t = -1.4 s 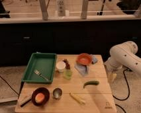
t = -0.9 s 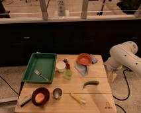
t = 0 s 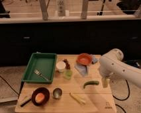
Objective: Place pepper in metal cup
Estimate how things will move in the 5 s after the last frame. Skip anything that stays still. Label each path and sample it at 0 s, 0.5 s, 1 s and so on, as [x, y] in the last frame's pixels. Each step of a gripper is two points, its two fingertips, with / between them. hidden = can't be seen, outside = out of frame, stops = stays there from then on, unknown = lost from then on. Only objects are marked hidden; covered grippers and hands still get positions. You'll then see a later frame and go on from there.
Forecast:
robot's right gripper: [105, 87]/[99, 72] [100, 89]/[94, 74] [100, 89]/[93, 75] [99, 88]/[91, 75] [98, 88]/[90, 75] [98, 88]/[89, 76] [98, 88]/[89, 77] [99, 89]/[90, 77] [100, 88]/[91, 77] [99, 87]/[92, 78] [98, 84]/[95, 80]

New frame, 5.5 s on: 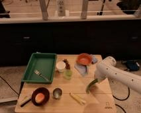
green chili pepper: [92, 84] [91, 85] [90, 85] [89, 84] [87, 84] [87, 84] [90, 86] stops
robot's right gripper: [97, 81]/[97, 80] [97, 81]/[96, 81] [95, 81]/[95, 80] [95, 82]/[91, 78] [95, 84]/[87, 76] [89, 82]/[86, 79] [90, 83]/[81, 77] [94, 85]/[80, 76] [94, 87]/[80, 79] [95, 89]/[82, 80] [95, 94]/[83, 84]

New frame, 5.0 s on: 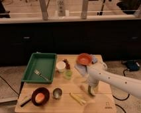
robot's right gripper: [95, 94]/[83, 84] [96, 96]/[84, 86] [97, 95]/[85, 85] [98, 93]/[85, 84] [97, 90]/[88, 84] [93, 88]/[91, 87] [92, 87]/[91, 87] [92, 85]/[91, 85] [92, 85]/[91, 85] [90, 85]/[90, 85] [88, 85]/[87, 85]

